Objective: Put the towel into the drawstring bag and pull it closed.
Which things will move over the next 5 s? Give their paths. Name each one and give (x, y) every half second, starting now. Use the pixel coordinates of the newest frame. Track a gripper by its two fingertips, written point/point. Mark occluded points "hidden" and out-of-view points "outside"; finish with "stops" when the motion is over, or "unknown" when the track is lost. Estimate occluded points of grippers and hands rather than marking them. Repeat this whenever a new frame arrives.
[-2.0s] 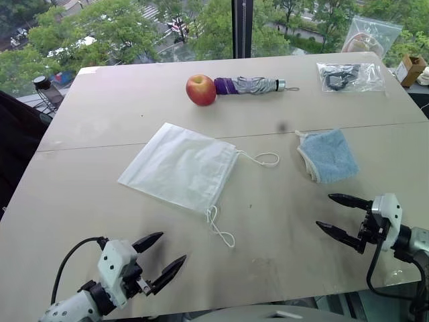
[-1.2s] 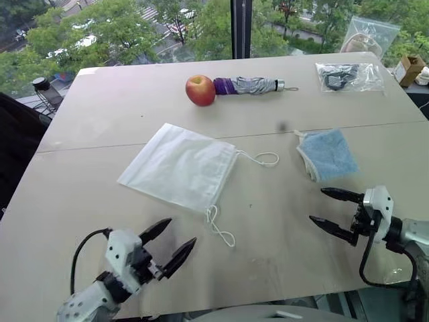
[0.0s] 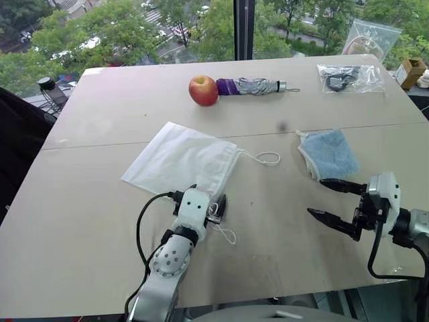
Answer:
white drawstring bag: (184, 166) (184, 167) (177, 169) (164, 169) (163, 171) (162, 172) (161, 173) (163, 170) (171, 156) (184, 142) (188, 140)
left gripper: (196, 184)/(225, 194) (210, 189)/(221, 191) (205, 193)/(211, 192) (189, 197)/(192, 197) (184, 193)/(197, 201) (184, 193)/(201, 205) (190, 199)/(197, 205) (191, 196)/(194, 198) (189, 174)/(193, 176) (188, 150)/(193, 152) (190, 146)/(194, 148)
right gripper: (319, 181)/(307, 209) (319, 180)/(306, 208) (314, 180)/(301, 207) (310, 178)/(295, 205) (309, 179)/(293, 205) (308, 179)/(292, 205) (307, 179)/(291, 205) (308, 178)/(292, 203) (313, 170)/(295, 193) (327, 156)/(306, 172) (322, 143)/(324, 152)

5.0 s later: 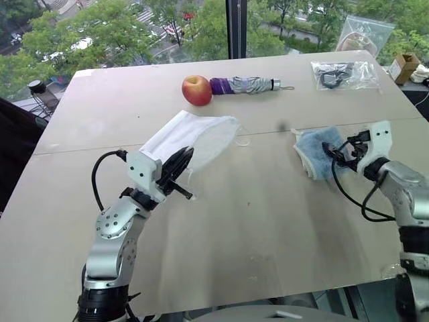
white drawstring bag: (188, 140) (191, 140) (191, 140) (191, 140) (190, 142) (186, 135) (182, 129) (184, 126) (194, 143) stops
blue folded towel: (322, 153) (302, 156) (280, 156) (258, 156) (239, 160) (231, 152) (223, 143) (225, 138) (219, 144) (214, 144) (212, 144)
left gripper: (190, 146)/(194, 148) (191, 144)/(195, 146) (195, 143)/(199, 145) (199, 142)/(203, 144) (206, 142)/(210, 144) (218, 149)/(222, 152) (231, 157)/(235, 160) (236, 159)/(239, 162) (220, 145)/(225, 147) (205, 137)/(210, 139) (200, 137)/(205, 139)
right gripper: (322, 143)/(324, 152) (299, 158)/(302, 162) (279, 158)/(281, 161) (258, 157)/(261, 160) (239, 162)/(241, 164) (231, 150)/(233, 153) (223, 139)/(225, 142) (228, 131)/(228, 136) (222, 144)/(224, 147) (247, 149)/(246, 154) (259, 133)/(249, 144)

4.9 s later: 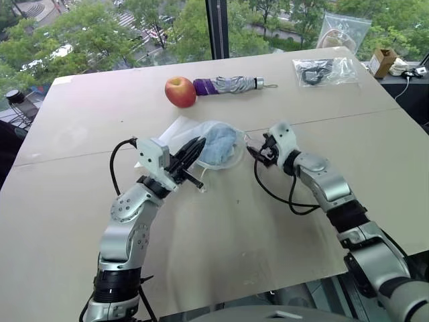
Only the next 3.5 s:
white drawstring bag: (194, 144) (193, 145) (193, 150) (190, 152) (190, 152) (189, 153) (190, 148) (204, 131)
blue folded towel: (212, 144) (211, 146) (211, 151) (208, 157) (208, 157) (207, 158) (206, 156) (210, 136)
left gripper: (200, 136)/(206, 138) (199, 140)/(204, 142) (178, 136)/(195, 142) (172, 160)/(195, 173) (191, 188)/(208, 204) (195, 203)/(201, 207) (175, 177)/(178, 179) (100, 167)/(105, 167)
right gripper: (259, 135)/(247, 147) (262, 127)/(260, 131) (262, 117)/(260, 120) (261, 111)/(259, 113) (261, 111)/(259, 113) (262, 111)/(260, 113) (263, 110)/(261, 113) (311, 109)/(309, 110)

